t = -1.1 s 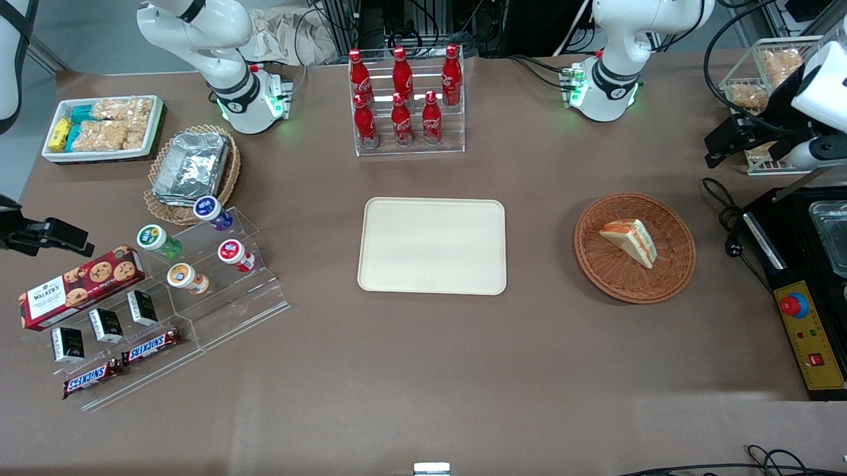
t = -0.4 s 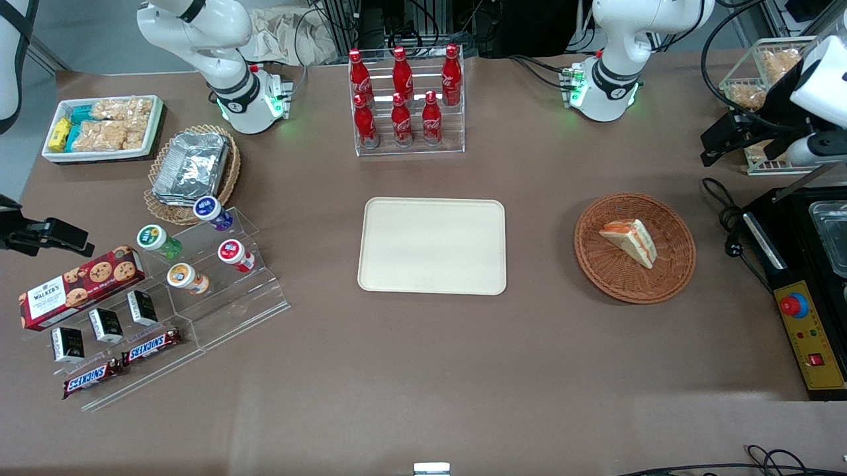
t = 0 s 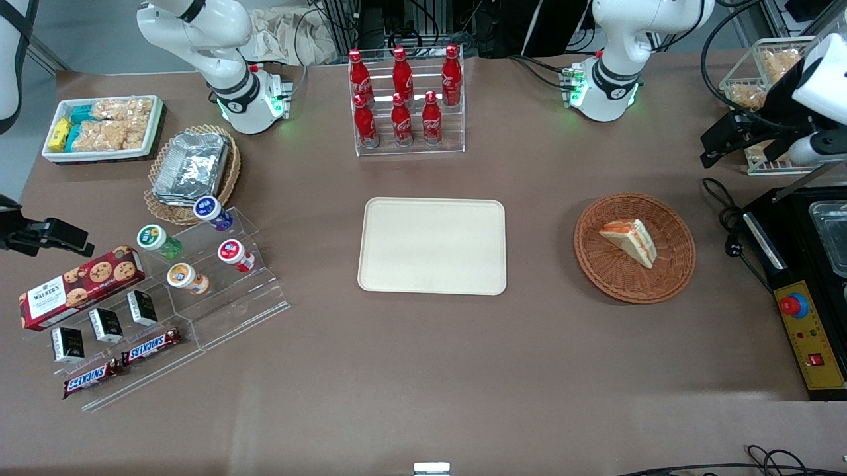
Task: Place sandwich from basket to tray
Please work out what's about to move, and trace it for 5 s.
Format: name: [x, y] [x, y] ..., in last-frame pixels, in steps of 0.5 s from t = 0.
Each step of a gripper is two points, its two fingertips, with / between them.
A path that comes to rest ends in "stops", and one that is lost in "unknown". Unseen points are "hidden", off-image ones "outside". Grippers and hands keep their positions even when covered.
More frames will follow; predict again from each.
triangular sandwich: [631, 242] [631, 242] [631, 242] [631, 242] [631, 242] [631, 237] [641, 233] [646, 226] [611, 197] [561, 207] [505, 236]
gripper: [703, 164]/[760, 159] [713, 175]/[765, 167] [685, 223]/[720, 199] [647, 242]/[669, 214] [626, 256]/[643, 230] [624, 248]/[638, 225] [630, 246]/[636, 236] [649, 231]/[655, 223] [620, 193]/[631, 187] [536, 184]/[548, 182] [489, 224]/[499, 224]

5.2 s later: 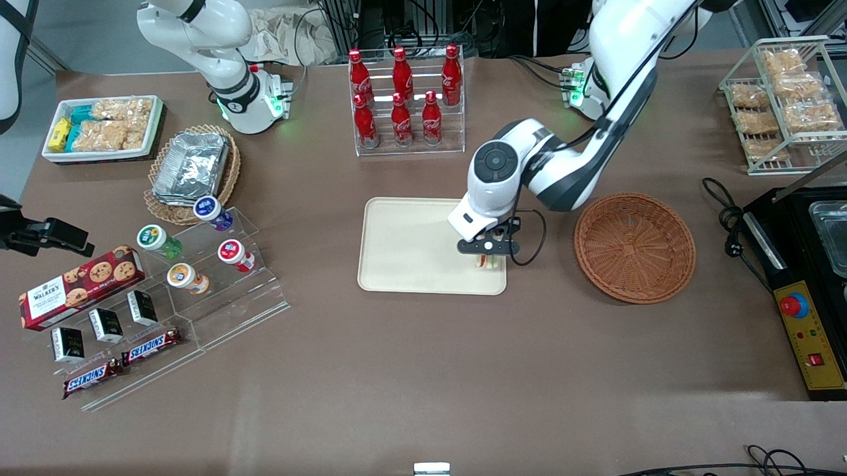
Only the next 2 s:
gripper: [483, 235]/[492, 235] [478, 245]/[488, 245] [473, 246]/[502, 246] [476, 239]/[515, 234] [558, 217]/[607, 204]

